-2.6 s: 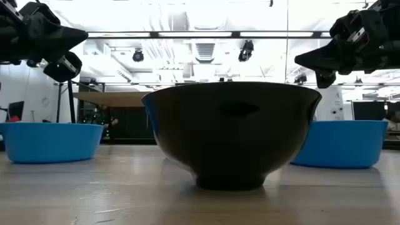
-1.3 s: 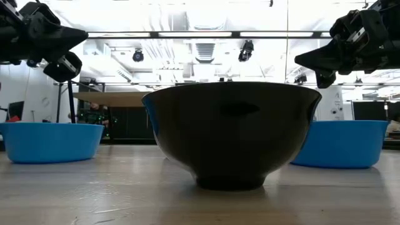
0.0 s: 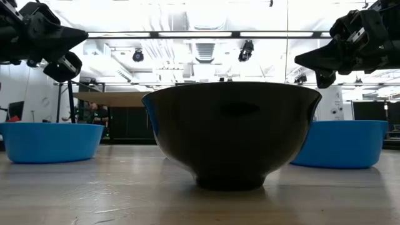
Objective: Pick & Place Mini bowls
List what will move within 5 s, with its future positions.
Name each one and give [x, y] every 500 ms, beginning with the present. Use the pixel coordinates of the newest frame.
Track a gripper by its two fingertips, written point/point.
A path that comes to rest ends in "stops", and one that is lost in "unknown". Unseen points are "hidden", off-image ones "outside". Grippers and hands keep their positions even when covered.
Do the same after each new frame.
black mini bowl: hidden hidden hidden hidden hidden hidden hidden hidden [292, 92] [252, 51] [212, 39]
robot's right gripper: [294, 60]/[294, 60] [291, 63]/[291, 63] [287, 32]/[287, 33] [326, 43]/[326, 52] [336, 80]/[331, 92] [342, 118]/[339, 122] [337, 137]/[334, 136] [337, 136]/[337, 136] [301, 98]/[301, 98] [249, 41]/[249, 41] [208, 29]/[208, 29]

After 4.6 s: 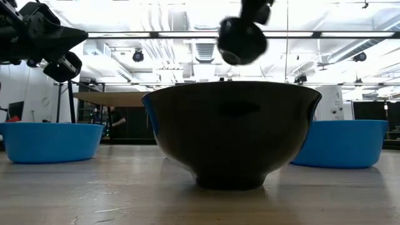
black mini bowl: [242, 41] [204, 38] [196, 58] [198, 78] [197, 80] [193, 82] stops
robot's right gripper: [237, 33]/[237, 33] [200, 33]/[200, 33] [191, 58]/[191, 58] [195, 78]/[195, 78] [195, 81]/[195, 81] [194, 81]/[194, 80] [190, 75]/[191, 74] [187, 61]/[189, 61] [185, 45]/[187, 47] [225, 9]/[224, 17] [227, 6]/[223, 21]

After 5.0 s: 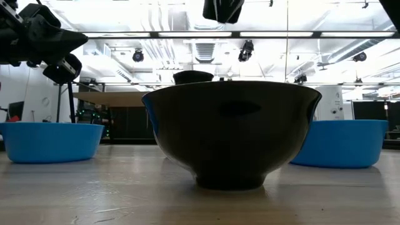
black mini bowl: [231, 134] [231, 134] [231, 134] [226, 134] [220, 134] [220, 134] [220, 134] [203, 126] [186, 117] [181, 90] [180, 58]
robot's right gripper: [227, 6]/[223, 21] [246, 20]/[239, 43] [220, 54]/[220, 70] [240, 115]/[244, 123] [208, 82]/[213, 92] [220, 109]/[225, 114] [227, 120]/[230, 124] [230, 120]/[231, 121] [217, 100]/[217, 100] [195, 40]/[196, 40] [187, 20]/[187, 20]

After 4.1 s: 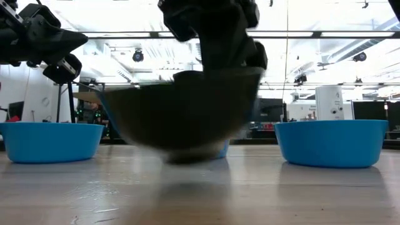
black mini bowl: [182, 116] [181, 84] [180, 52] [179, 20] [183, 39] [187, 58] [191, 71] [193, 74] [192, 76] stops
robot's right gripper: [212, 90]/[212, 90] [191, 28]/[191, 28] [188, 24]/[189, 24] [201, 22]/[201, 22] [210, 42]/[211, 42] [208, 58]/[208, 58] [209, 67]/[209, 67] [210, 68]/[210, 68] [208, 73]/[208, 73] [207, 75]/[208, 76] [204, 68]/[211, 72]

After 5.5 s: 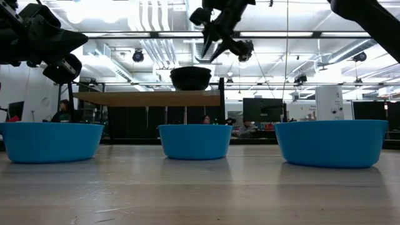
blue plastic bowl: [331, 144] [331, 144] [331, 144] [331, 144] [331, 144] [331, 144] [323, 136] [284, 98] [246, 59] [201, 39] [157, 29]
robot's left gripper: [79, 41]/[79, 41] [79, 41]/[79, 41] [79, 41]/[79, 41] [79, 36]/[79, 36] [81, 29]/[81, 29] [87, 5]/[87, 5] [96, 1]/[96, 1] [97, 1]/[97, 0] [102, 16]/[102, 16] [107, 19]/[111, 4] [124, 16]/outside
robot's right gripper: [202, 57]/[208, 61] [201, 22]/[206, 30] outside [323, 6]/[326, 15] [376, 41]/[378, 46] [375, 101]/[386, 104] [366, 133]/[376, 135] [355, 136]/[355, 136] [283, 73]/[283, 73] [233, 54]/[233, 54] [193, 43]/[193, 43]

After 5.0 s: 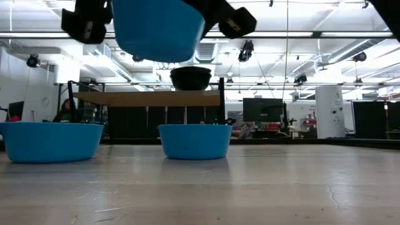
blue plastic bowl: [157, 29] [147, 20] [127, 22] [124, 37] [125, 54] [128, 68] [131, 83] [132, 86] stops
robot's left gripper: [124, 16]/outside [114, 28]/[118, 12] [107, 35]/[107, 34] [104, 44]/[104, 44] [110, 59]/[110, 59] [117, 68]/[117, 68] [117, 81]/[117, 81] [116, 81]/[120, 80] [112, 64]/[120, 60] [107, 26]/[113, 19] outside
robot's right gripper: [193, 43]/[193, 43] [184, 33]/[184, 33] [163, 17]/[166, 20] outside/[168, 6] outside outside outside/[181, 1] outside/[183, 2] outside/[197, 11] [211, 27]/[219, 36] [224, 91]/[235, 95]

